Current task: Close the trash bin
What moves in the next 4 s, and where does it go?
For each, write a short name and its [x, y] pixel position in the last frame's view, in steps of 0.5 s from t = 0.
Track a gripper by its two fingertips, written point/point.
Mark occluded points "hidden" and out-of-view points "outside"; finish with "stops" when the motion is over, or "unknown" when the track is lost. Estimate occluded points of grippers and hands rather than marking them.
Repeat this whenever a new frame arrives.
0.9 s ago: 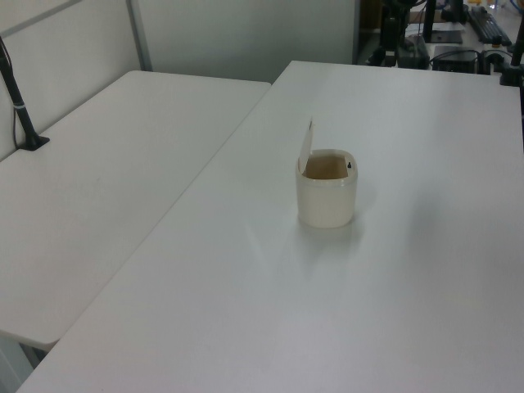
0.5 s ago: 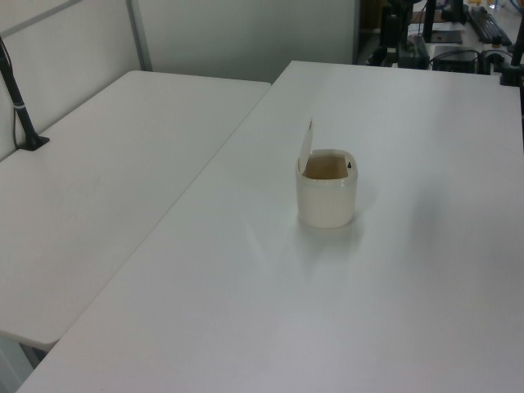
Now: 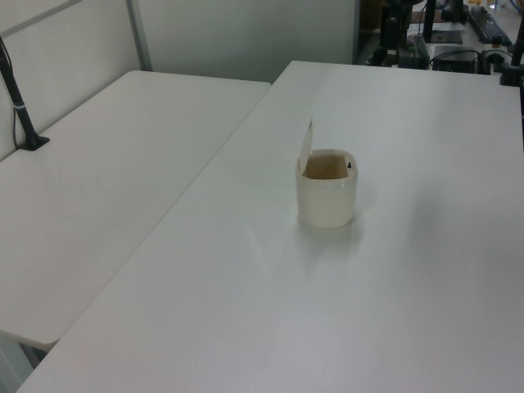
white trash bin lid: [306, 147] [306, 147] [306, 147] [306, 147] [310, 149] [322, 156] [326, 165] stops
gripper: [401, 47]/[392, 64] [387, 61]/[386, 62] [335, 77]/[335, 77] [304, 112]/[304, 112] [310, 126]/[310, 126] [338, 137]/[338, 137] [341, 161]/[340, 161] [339, 150]/[339, 150] [379, 83]/[379, 84]

